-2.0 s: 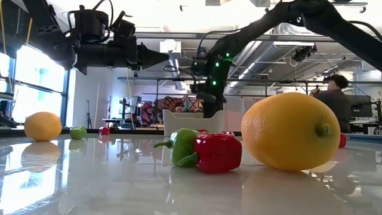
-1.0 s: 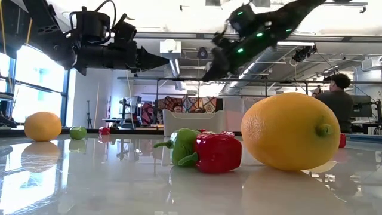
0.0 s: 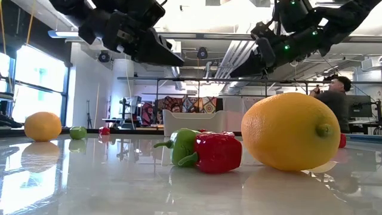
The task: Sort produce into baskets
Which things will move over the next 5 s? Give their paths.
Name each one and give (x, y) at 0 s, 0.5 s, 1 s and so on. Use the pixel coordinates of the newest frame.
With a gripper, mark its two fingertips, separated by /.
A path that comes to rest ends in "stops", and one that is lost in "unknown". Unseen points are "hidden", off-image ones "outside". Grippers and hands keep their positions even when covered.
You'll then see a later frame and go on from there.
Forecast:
white plastic bin: (195, 124) (195, 124) (195, 124) (195, 124) (195, 124) (195, 124) (195, 124) (195, 124) (197, 123) (202, 121) (207, 119)
small red pepper: (202, 135) (202, 135) (202, 135) (202, 135) (202, 135) (202, 135) (202, 135) (202, 135) (212, 135) (229, 136) (245, 137)
robot's left gripper: (181, 63)/(181, 63) (183, 63)/(183, 63) (179, 65)/(179, 65) (179, 66)/(179, 66) (179, 71)/(179, 71) (177, 80)/(177, 80) (169, 88)/(169, 88) (169, 89)/(169, 89) stops
robot's right gripper: (230, 76)/(230, 76) (230, 76)/(230, 76) (230, 75)/(230, 75) (230, 75)/(230, 75) (224, 87)/(224, 87) (206, 100)/(206, 100) (211, 102)/(211, 102) (217, 104)/(223, 105) (218, 117)/(223, 118) (218, 115)/(219, 116) (223, 114)/(223, 114)

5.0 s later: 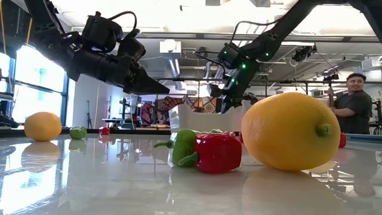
small red pepper: (245, 137) (245, 137) (245, 137) (245, 137) (245, 137) (245, 137) (245, 137) (245, 136) (243, 122) (270, 69) hidden
robot's left gripper: (168, 91)/(168, 91) (180, 104)/(180, 104) (186, 122)/(186, 122) (182, 121)/(182, 121) (175, 107)/(175, 107) (170, 88)/(170, 88) (160, 81)/(160, 81) (158, 84)/(158, 84) (158, 84)/(158, 84) (161, 78)/(161, 78) (170, 67)/(170, 67)
robot's right gripper: (223, 114)/(223, 114) (220, 114)/(225, 115) (218, 96)/(225, 98) (222, 98)/(222, 98) (222, 96)/(222, 96) (242, 109)/(242, 108) (247, 127)/(244, 121) (245, 144)/(243, 137) (241, 126)/(241, 125) (311, 57)/(310, 60) outside

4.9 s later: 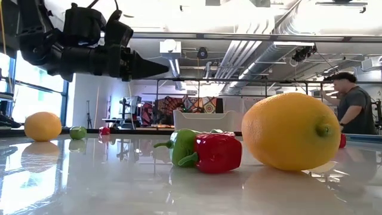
robot's left gripper: (168, 69)/(168, 69) (176, 68)/(176, 68) (177, 65)/(177, 65) (180, 63)/(180, 63) (179, 69)/(179, 69) (179, 69)/(179, 69) (179, 70)/(179, 70) (179, 70)/(179, 70) (177, 76)/(177, 76) (181, 71)/(181, 71) (179, 76)/(179, 76)
robot's right gripper: outside outside outside outside outside outside outside outside outside (327, 99)/(327, 99) (268, 99)/(268, 99)

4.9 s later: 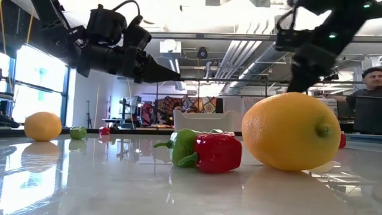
small green pepper: (216, 135) (216, 135) (216, 135) (216, 135) (216, 135) (216, 135) hidden (207, 115) (206, 106) hidden hidden
robot's left gripper: (179, 76)/(179, 76) (183, 74)/(183, 74) (180, 85)/(180, 85) (180, 83)/(180, 83) (171, 91)/(171, 91) (164, 82)/(164, 82) stops
robot's right gripper: (279, 103)/(279, 103) (250, 92)/(250, 92) (244, 99)/(246, 99) (226, 105)/(230, 108) (214, 122)/(221, 125) (212, 134)/(220, 137) (215, 136)/(218, 136) (203, 108)/(206, 109) (203, 101)/(206, 102) (204, 117)/(207, 116) (205, 123)/(208, 122)

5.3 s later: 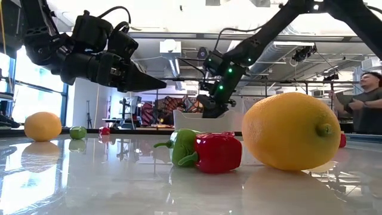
yellow lemon: (43, 127) (43, 127) (43, 127) (43, 127) (43, 127) (43, 127) (46, 126) (46, 126) (36, 125) (42, 113) (24, 24)
robot's left gripper: (165, 85)/(165, 85) (165, 85)/(165, 85) (163, 90)/(163, 90) (165, 91)/(165, 91) (115, 87)/(115, 87) (65, 96)/(49, 94) (66, 106)/(34, 110) (61, 115)/(29, 121) (53, 120)/(21, 124) (60, 108)/(31, 108) (50, 28)/(15, 5)
robot's right gripper: (203, 123)/(209, 122) (202, 105)/(204, 105) (205, 102)/(205, 102) (225, 92)/(225, 92) (226, 92)/(226, 92) (226, 92)/(226, 92) (227, 94)/(227, 94) stops

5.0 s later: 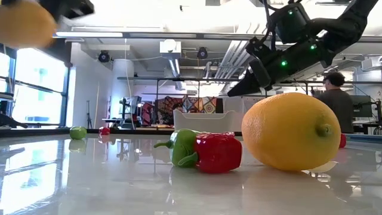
robot's left gripper: (50, 28)/(15, 5) outside outside outside outside outside outside outside outside outside outside

